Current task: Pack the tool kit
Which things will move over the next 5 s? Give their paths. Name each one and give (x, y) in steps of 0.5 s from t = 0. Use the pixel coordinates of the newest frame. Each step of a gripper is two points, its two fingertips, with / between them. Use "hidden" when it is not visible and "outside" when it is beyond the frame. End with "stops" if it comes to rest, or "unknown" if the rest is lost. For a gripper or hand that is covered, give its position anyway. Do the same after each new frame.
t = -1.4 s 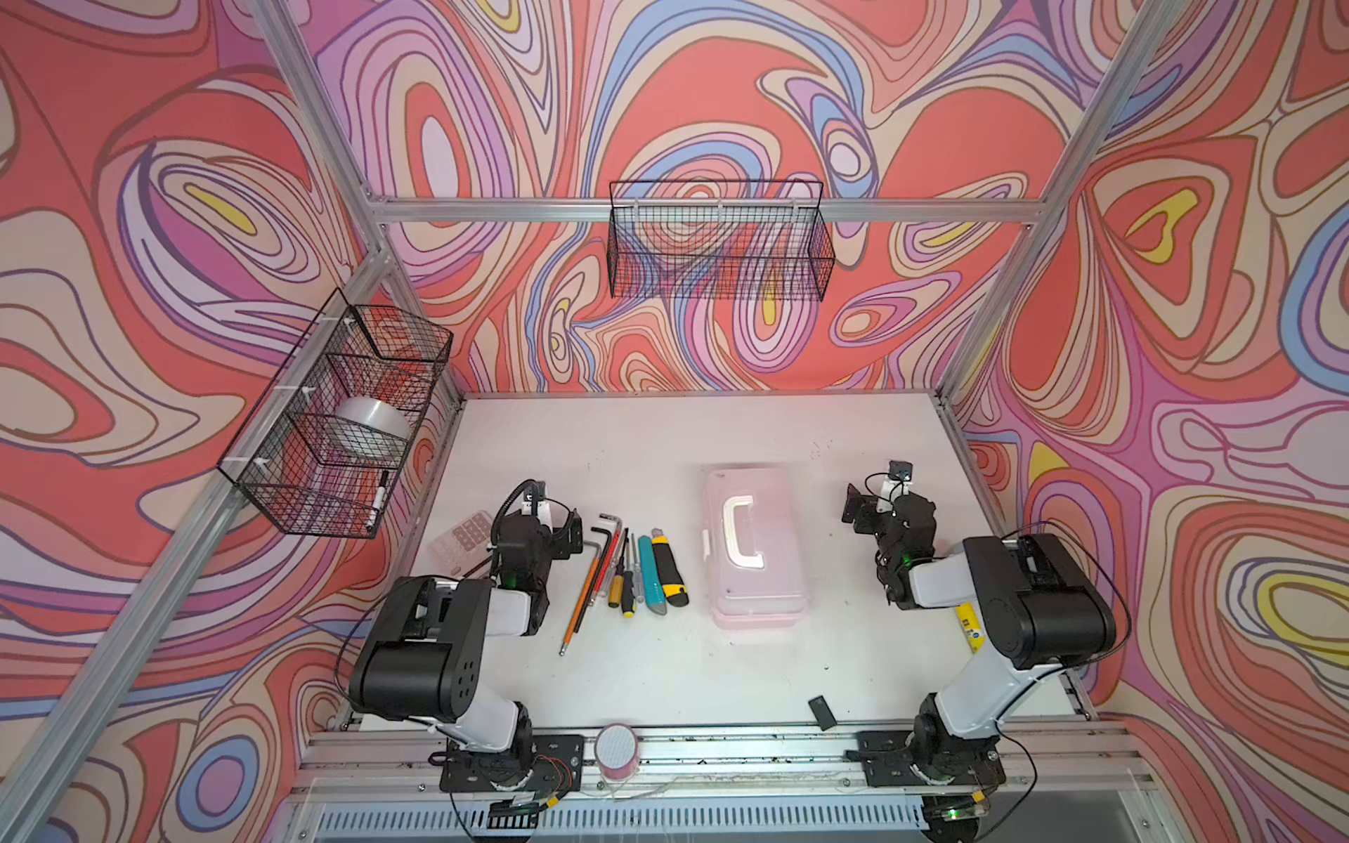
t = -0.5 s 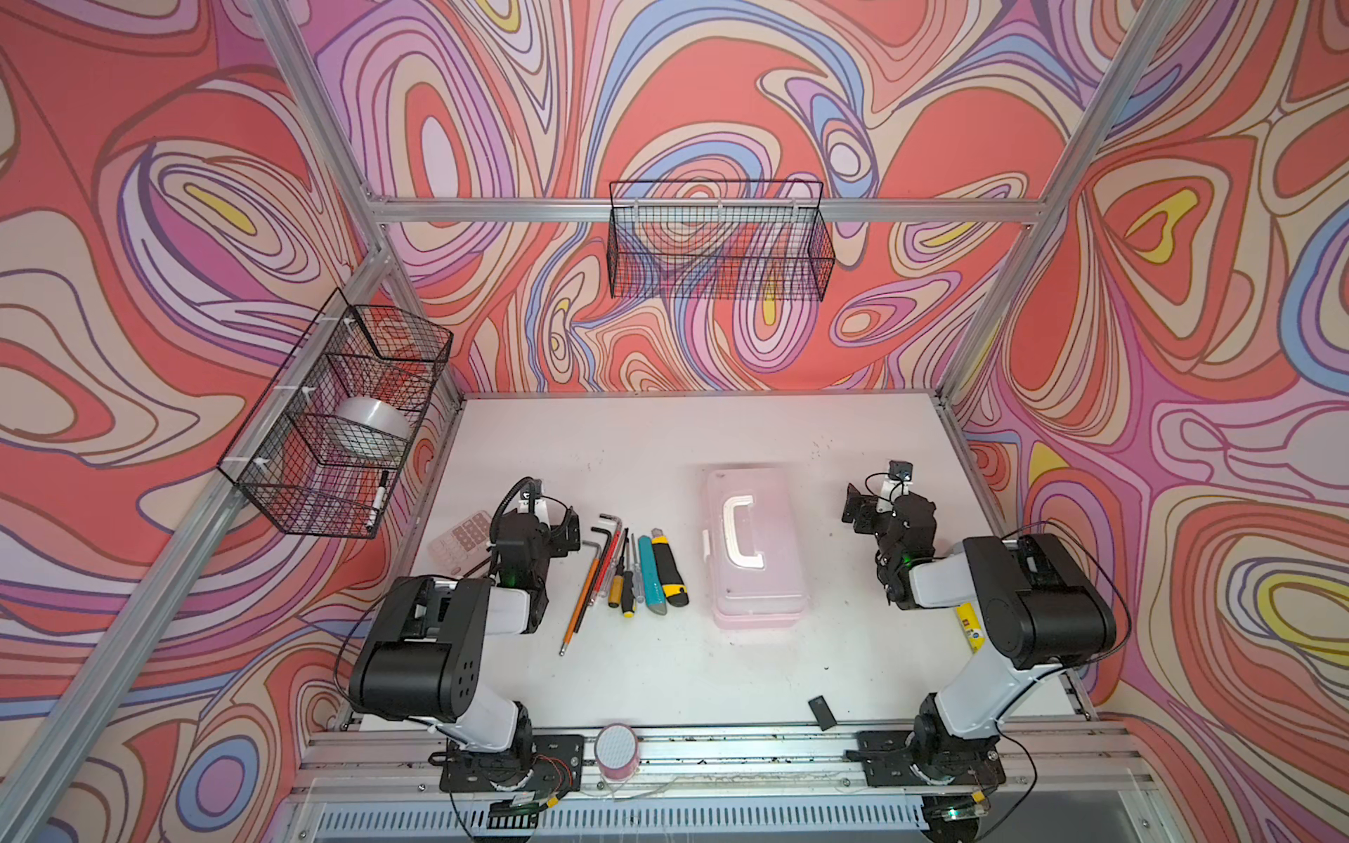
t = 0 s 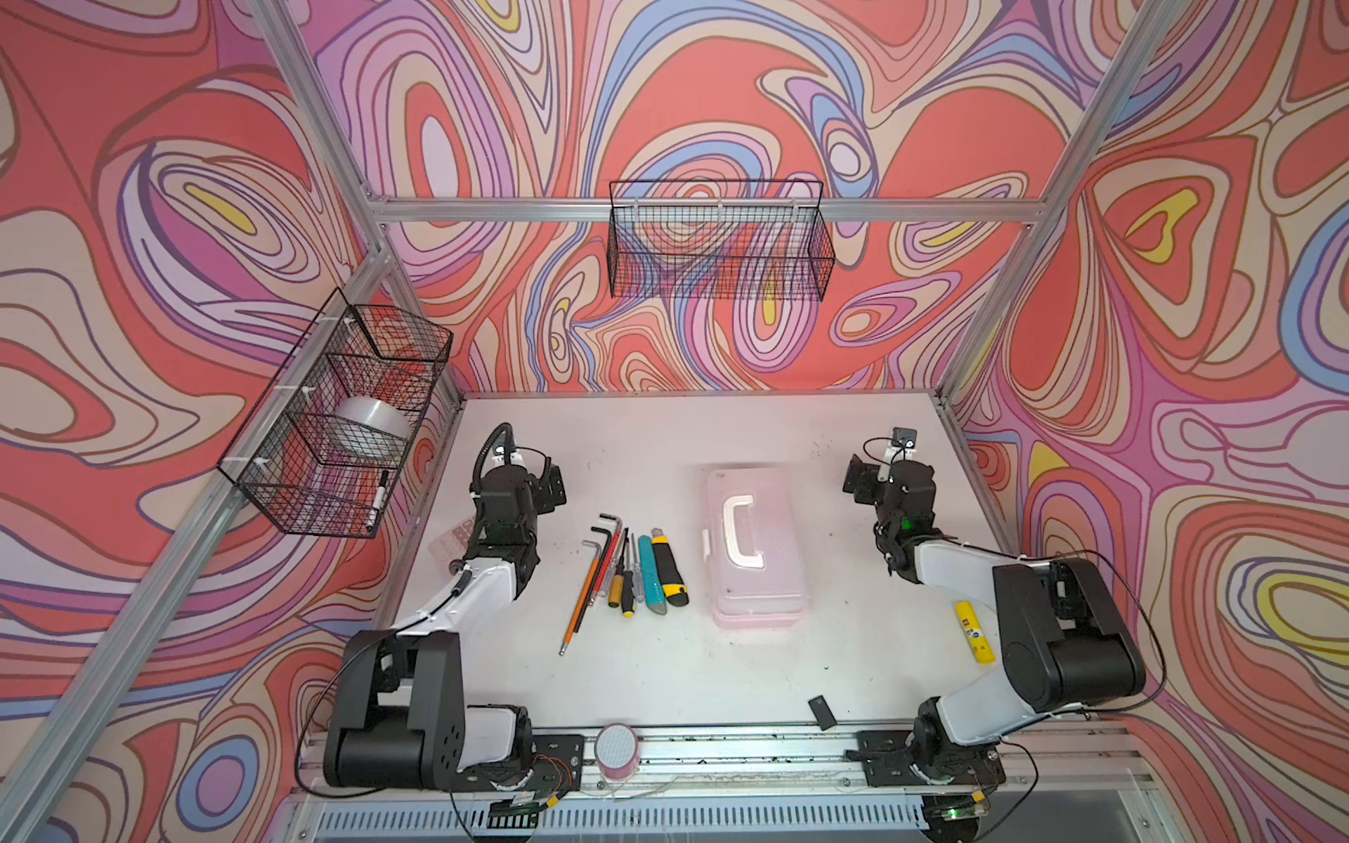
robot's left gripper: (498, 476)/(550, 467) (563, 499)/(606, 484) (637, 522)/(675, 516) (659, 537)/(696, 533) (672, 541)/(708, 538) (671, 546)/(708, 542) (669, 543)/(707, 539) (672, 523)/(715, 525) (669, 513)/(713, 515) (675, 534)/(710, 530) (676, 534)/(700, 524)
robot's right gripper: (854, 458)/(902, 464) (784, 425)/(824, 431) (741, 479)/(765, 485) (724, 518)/(746, 525) (714, 525)/(736, 533) (705, 524)/(725, 533) (703, 527)/(717, 536) (725, 531)/(728, 534) (733, 525)/(735, 528) (739, 520)/(740, 523) (745, 506)/(744, 509)

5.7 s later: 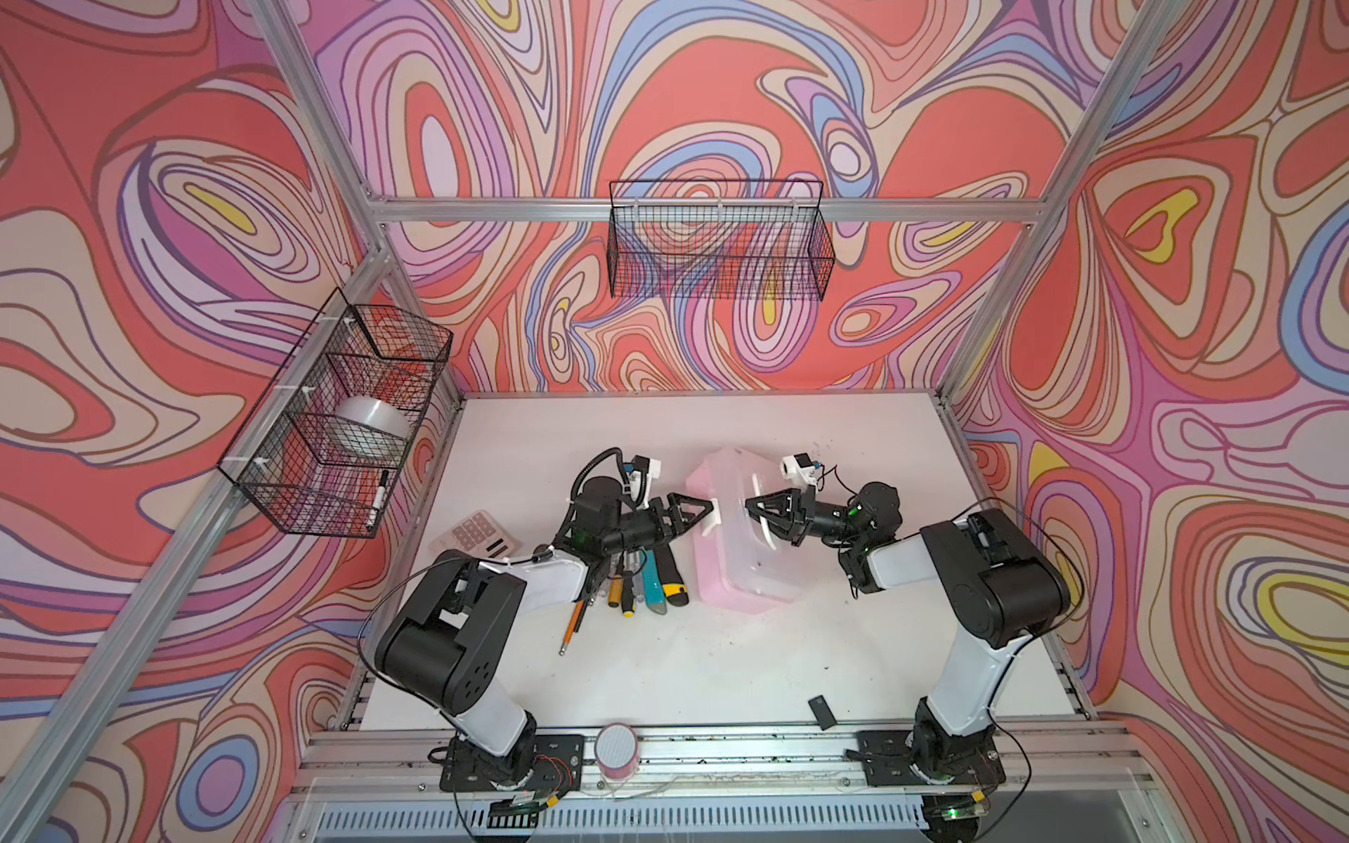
robot's left gripper: (697, 519)/(711, 509) (705, 515)/(717, 505) (706, 511)/(712, 496) (704, 505)/(708, 490) (664, 490)/(685, 478) (660, 513)/(686, 503) (686, 524)/(719, 521) (683, 534)/(718, 533) (672, 541)/(708, 541) (664, 536)/(701, 536) (688, 507)/(724, 504)

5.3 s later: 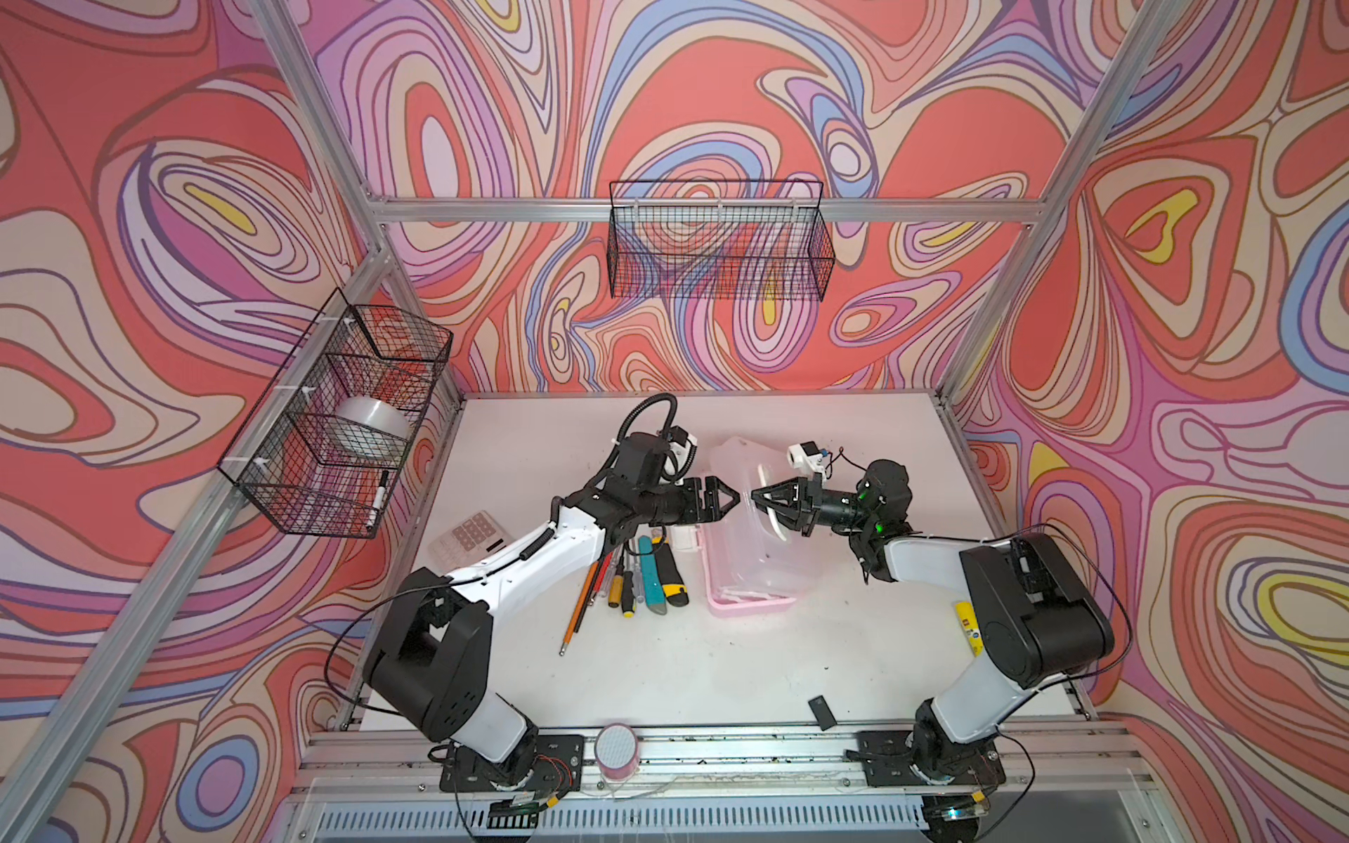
robot's left gripper: (704, 503)/(738, 499) (716, 501)/(746, 494) (723, 496)/(751, 487) (727, 497)/(754, 487) (730, 493)/(756, 484) (745, 487)/(771, 479) (780, 480)/(808, 474) (798, 481)/(830, 475) (807, 468)/(842, 459) stops
robot's right gripper: (751, 496)/(751, 499) (753, 498)/(753, 501) (754, 504)/(754, 507) (755, 498)/(756, 509) (761, 497)/(767, 508) (779, 493)/(792, 503) (822, 482)/(844, 491) (852, 495)/(889, 502) (818, 531)/(866, 526) (822, 529)/(875, 525) (804, 524)/(856, 519)

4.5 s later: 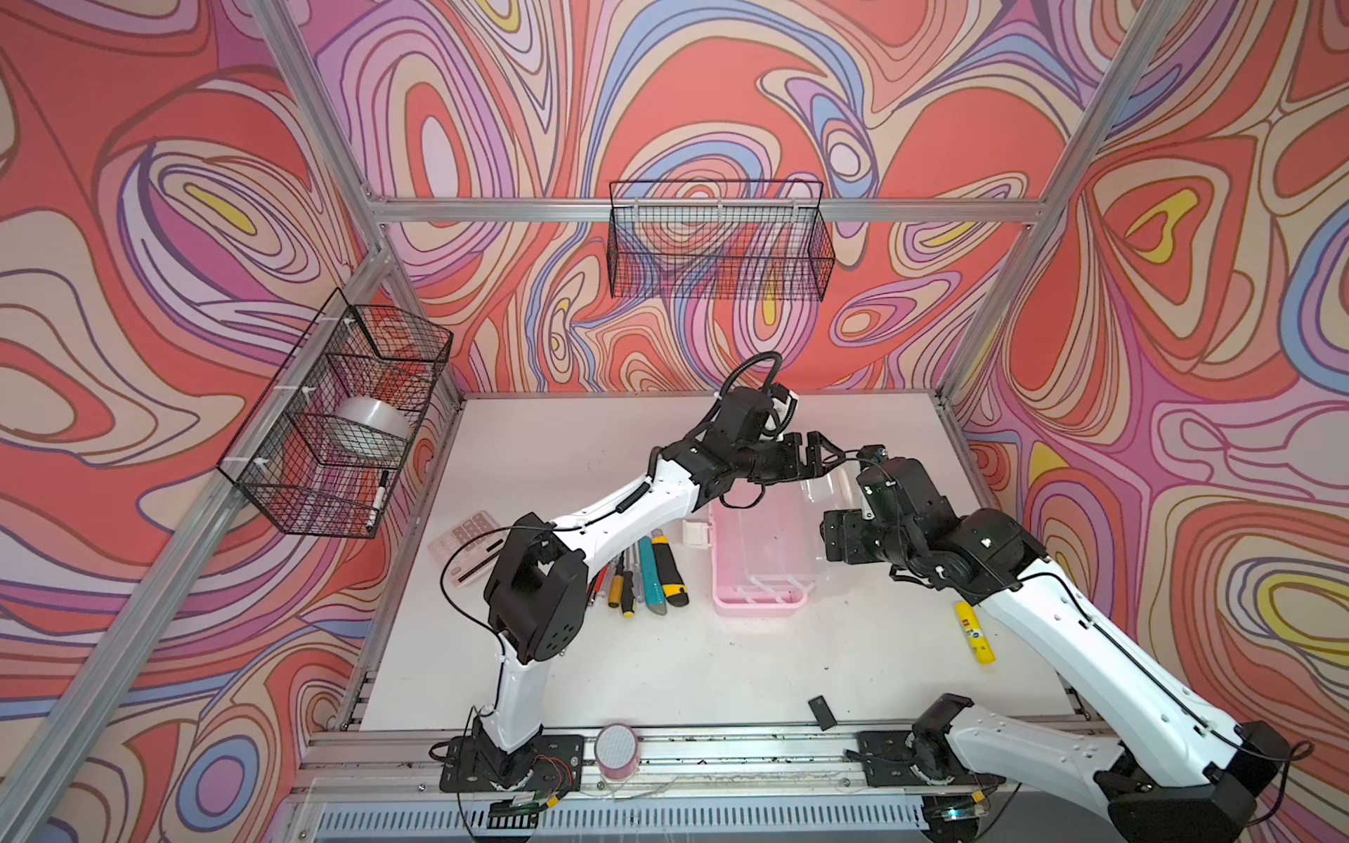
robot's left gripper: (808, 466)/(845, 459) (807, 466)/(844, 461) (796, 475)/(834, 471) (716, 490)/(759, 490) (680, 556)/(712, 556) (697, 567)/(727, 567) (699, 569)/(728, 568) (696, 563)/(731, 563) (654, 516)/(692, 515) (591, 542)/(615, 536) (577, 568)/(595, 563)
robot's right gripper: (822, 529)/(875, 525) (804, 524)/(856, 519) (808, 530)/(861, 525) (807, 530)/(859, 525) (807, 530)/(858, 526) (807, 535)/(858, 532) (856, 531)/(908, 538) (850, 511)/(898, 517) (823, 480)/(860, 485) (773, 486)/(807, 488) (767, 490)/(800, 493)

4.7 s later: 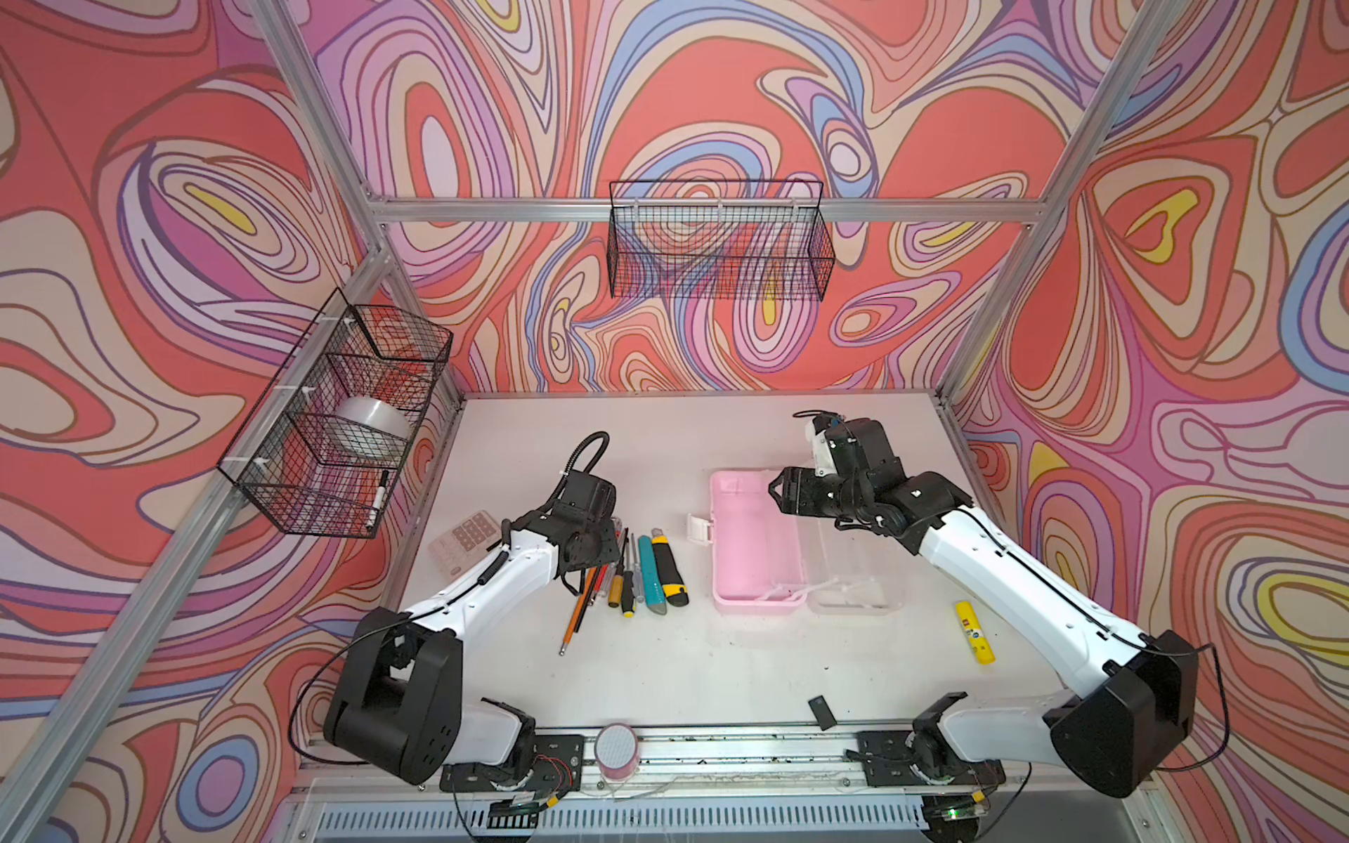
orange hex key: (580, 594) (580, 594) (580, 594) (579, 595) (578, 596) (582, 596) (583, 592) (586, 586) (603, 574) (657, 549) (724, 545)
robot's left gripper: (588, 551)/(610, 546) (579, 568)/(595, 563) (582, 571)/(596, 567) (587, 563)/(596, 561) (579, 577)/(593, 573) (581, 579)/(589, 577) (582, 567)/(585, 567) (581, 570)/(584, 570) (596, 546)/(599, 546) (656, 512)/(659, 511) (737, 514)/(740, 514)

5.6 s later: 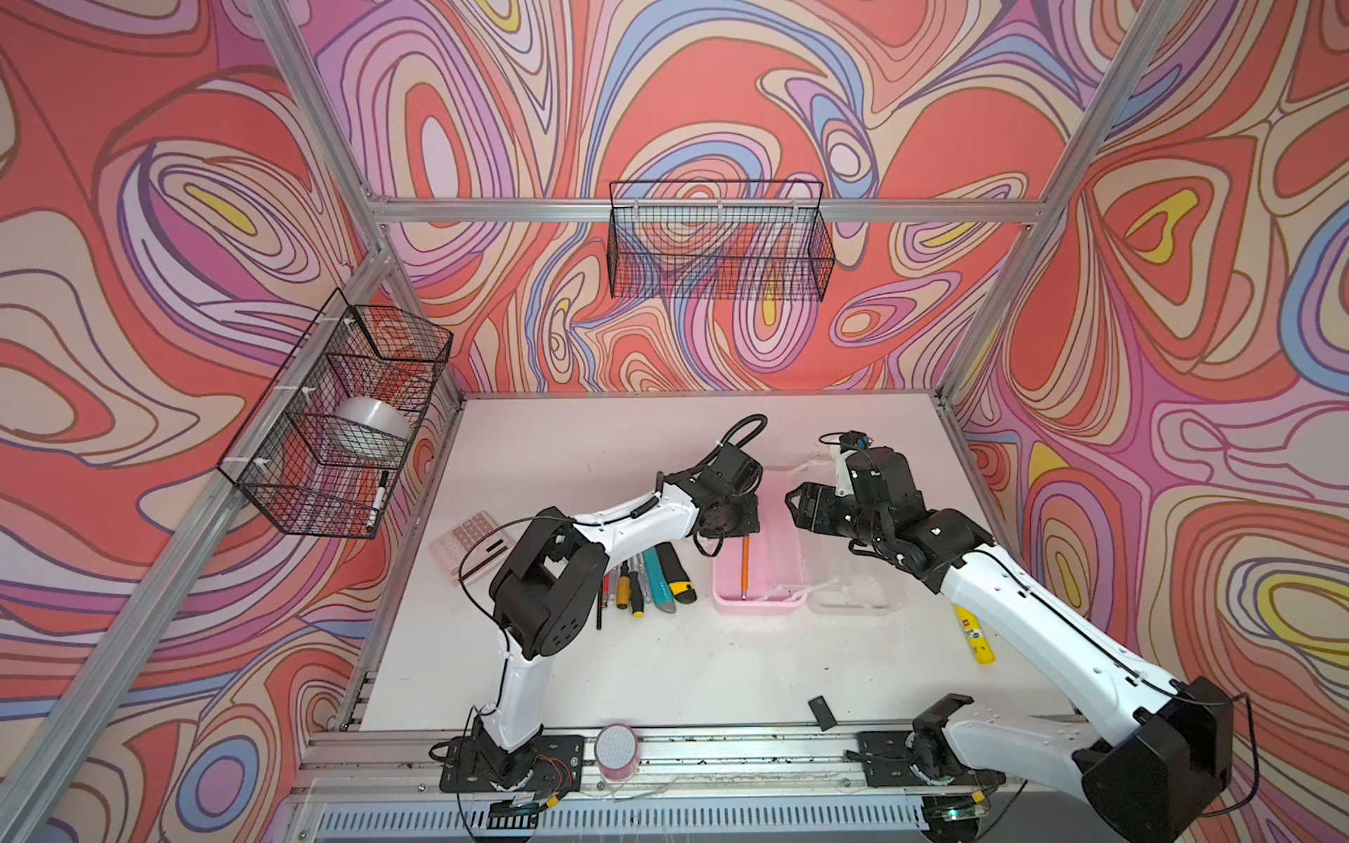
robot's left gripper: (747, 524)/(750, 523) (746, 529)/(755, 528) (740, 515)/(762, 514) (691, 494)/(718, 496) (600, 523)/(627, 520) (588, 553)/(602, 549) (593, 554)/(602, 551) (594, 557)/(602, 555) stops
robot's right gripper: (787, 497)/(823, 503) (783, 500)/(818, 506) (784, 486)/(819, 490) (780, 478)/(812, 480) (757, 495)/(789, 494) (738, 513)/(769, 513) stops

